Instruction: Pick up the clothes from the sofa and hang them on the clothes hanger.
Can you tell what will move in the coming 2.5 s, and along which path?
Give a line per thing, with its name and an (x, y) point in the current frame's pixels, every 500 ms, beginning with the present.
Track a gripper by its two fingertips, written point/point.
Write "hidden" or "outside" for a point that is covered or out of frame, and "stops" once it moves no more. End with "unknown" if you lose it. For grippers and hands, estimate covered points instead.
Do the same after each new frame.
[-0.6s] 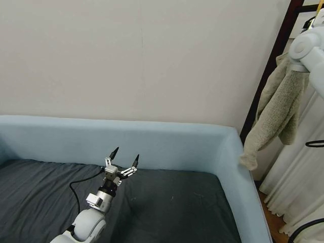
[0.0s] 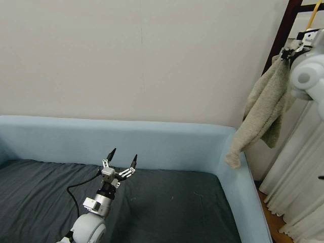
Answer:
beige knit sweater: (272, 99) (275, 91) (278, 86) (277, 85) (280, 87) (280, 87)
robot's left gripper: (116, 150)/(135, 155) (107, 160)/(127, 161) (97, 172)/(119, 170) (94, 187)/(118, 182) (97, 188)/(122, 184) (97, 188)/(122, 184)
robot's right gripper: (298, 47)/(286, 46) (264, 72)/(242, 73) (230, 137)/(211, 141) (261, 180)/(236, 181) (268, 189)/(241, 188) (267, 188)/(240, 187)

